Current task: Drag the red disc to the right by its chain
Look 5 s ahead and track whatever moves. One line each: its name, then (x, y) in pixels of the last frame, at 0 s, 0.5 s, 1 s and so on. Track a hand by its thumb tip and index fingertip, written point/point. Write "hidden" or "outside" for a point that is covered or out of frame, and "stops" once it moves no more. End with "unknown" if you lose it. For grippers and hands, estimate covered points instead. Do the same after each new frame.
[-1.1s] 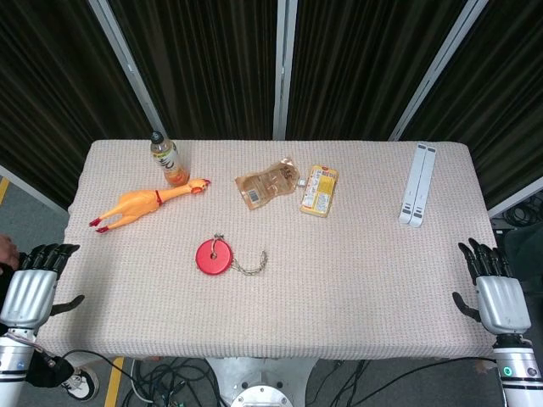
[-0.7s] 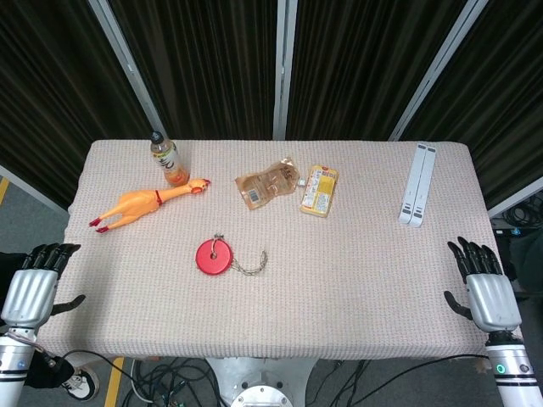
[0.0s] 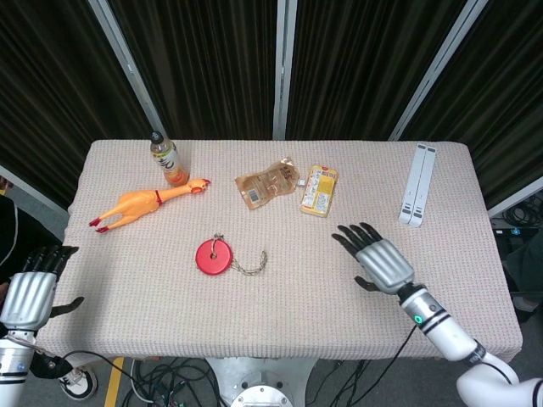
red disc with chain: (216, 257) (216, 257) (216, 257) (216, 257) (216, 257) (216, 257) (220, 257) (256, 262) (309, 264) (363, 263) (378, 262)
left robot hand: (83, 298)/(78, 248) (78, 298)/(72, 248) (71, 299)/(63, 249) (69, 300)/(60, 250) (68, 301)/(60, 251) (68, 302)/(60, 253) (70, 301)/(62, 252) (75, 300)/(69, 252) (79, 301)/(74, 253) (83, 302)/(79, 253) (84, 301)/(80, 254)
right robot hand: (356, 278)/(332, 235) (288, 271)/(258, 239) (271, 272)/(243, 246) (269, 273)/(244, 251) (267, 271)/(250, 257) (266, 264)/(260, 259) (279, 256)/(275, 252) (339, 254)/(335, 249) (413, 252)/(409, 245) (475, 241)/(470, 234) (470, 232)/(466, 225)

